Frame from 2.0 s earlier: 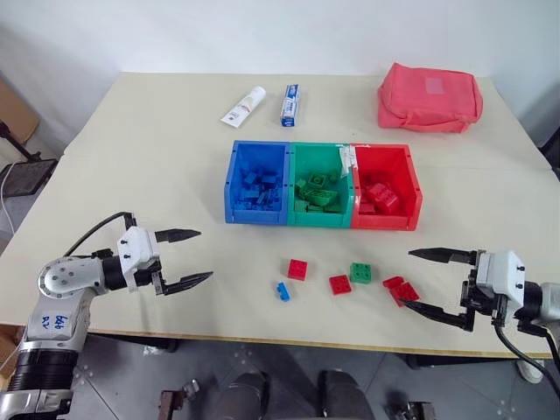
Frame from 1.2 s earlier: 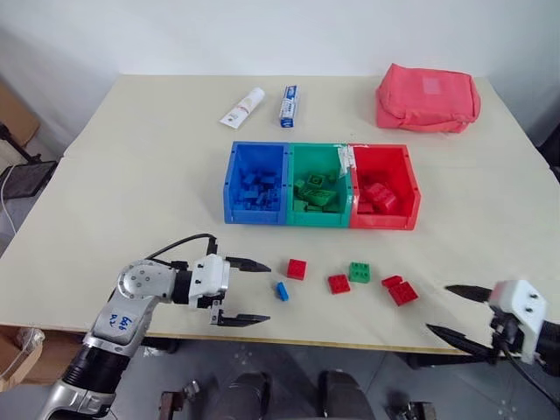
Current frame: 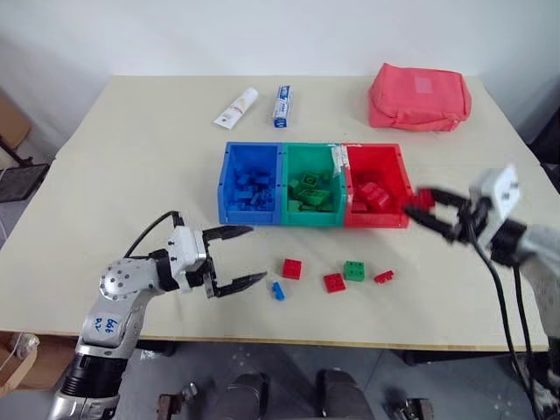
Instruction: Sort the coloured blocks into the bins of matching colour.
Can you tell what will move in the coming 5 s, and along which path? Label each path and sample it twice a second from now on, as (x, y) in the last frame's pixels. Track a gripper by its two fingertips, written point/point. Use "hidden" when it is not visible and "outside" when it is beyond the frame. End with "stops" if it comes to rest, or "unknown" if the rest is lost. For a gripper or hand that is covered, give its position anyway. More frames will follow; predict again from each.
large red block: (419, 201) (374, 191) (370, 191) (369, 191) (369, 191) (369, 191) (369, 191) (369, 191) (369, 191) (369, 191) hidden
thin red block: (385, 278) (385, 278) (385, 278) (385, 278) (385, 256) (386, 219) (369, 189) hidden hidden hidden hidden
green square block: (357, 272) (357, 272) (357, 272) (357, 272) (357, 272) (357, 272) (357, 272) (357, 272) (356, 271) (352, 264) (318, 158)
left gripper: (254, 228)/(267, 273) (231, 228)/(248, 267) (251, 238)/(262, 281) (258, 243)/(264, 289) (252, 232)/(262, 275) (243, 212)/(262, 251) (229, 214)/(253, 249) (232, 241)/(243, 283) (245, 248)/(253, 293) (240, 250)/(251, 295) (218, 237)/(238, 276)
right gripper: (418, 190)/(403, 208) (394, 137)/(364, 155) (438, 216)/(416, 250) (415, 251)/(409, 292) (391, 239)/(388, 267) (388, 216)/(383, 223) (396, 154)/(371, 168) (442, 230)/(425, 266) (379, 250)/(375, 285) (353, 255)/(349, 275) (322, 158)/(309, 171)

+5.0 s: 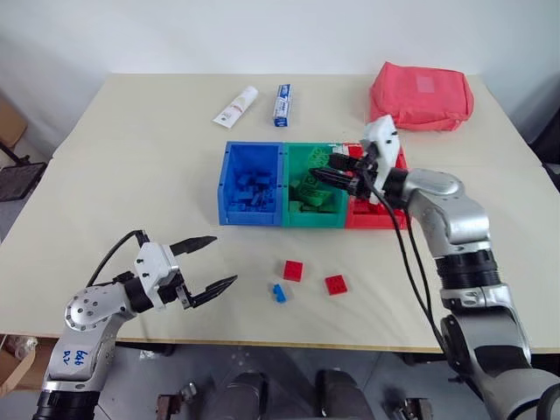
green square block: (318, 158) (303, 186) stops
flat red square block: (335, 283) (335, 283) (335, 283) (337, 272) (341, 242) (367, 190) (367, 190) (367, 190) (367, 190) hidden (367, 190)
red square block: (292, 270) (292, 270) (292, 270) (292, 270) (292, 270) (292, 270) (292, 270) (292, 270) (292, 252) (314, 211) (356, 174)
left gripper: (218, 237)/(238, 276) (215, 234)/(236, 270) (237, 251)/(248, 293) (242, 250)/(251, 293) (237, 232)/(254, 272) (238, 222)/(258, 261) (233, 249)/(243, 291) (220, 252)/(233, 293) (221, 242)/(237, 281) (235, 225)/(255, 264) (242, 215)/(263, 253)
right gripper: (322, 158)/(309, 171) (349, 180)/(333, 213) (353, 232)/(350, 271) (336, 250)/(337, 285) (338, 233)/(334, 252) (386, 141)/(364, 158) (397, 213)/(384, 248) (329, 241)/(326, 279) (308, 236)/(304, 262) (320, 200)/(313, 216) (367, 155)/(353, 173)

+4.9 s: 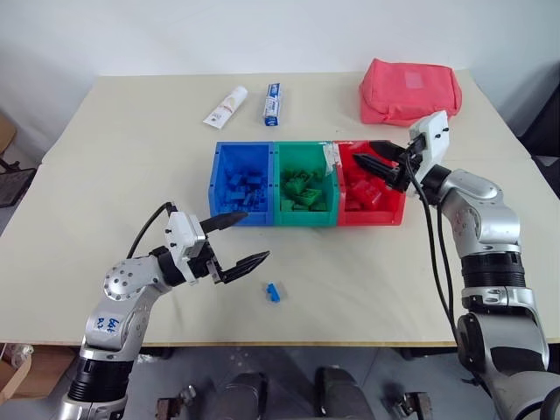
small blue block: (277, 292) (277, 292) (277, 292) (282, 292) (287, 291) (290, 291) (290, 291) (286, 276) (270, 239) (254, 202) (248, 187)
left gripper: (248, 213)/(270, 251) (217, 223)/(235, 261) (238, 262)/(236, 306) (247, 246)/(247, 275) (256, 231)/(257, 244) (264, 224)/(265, 230) (285, 265)/(283, 285) (286, 269)/(289, 286) (263, 229)/(275, 250) (240, 189)/(262, 213) (223, 200)/(242, 229)
right gripper: (368, 143)/(353, 155) (362, 206)/(353, 245) (380, 263)/(379, 308) (384, 255)/(375, 297) (388, 247)/(371, 286) (391, 243)/(370, 279) (397, 263)/(385, 305) (402, 263)/(390, 307) (408, 243)/(388, 281) (413, 223)/(387, 256) (409, 223)/(386, 258)

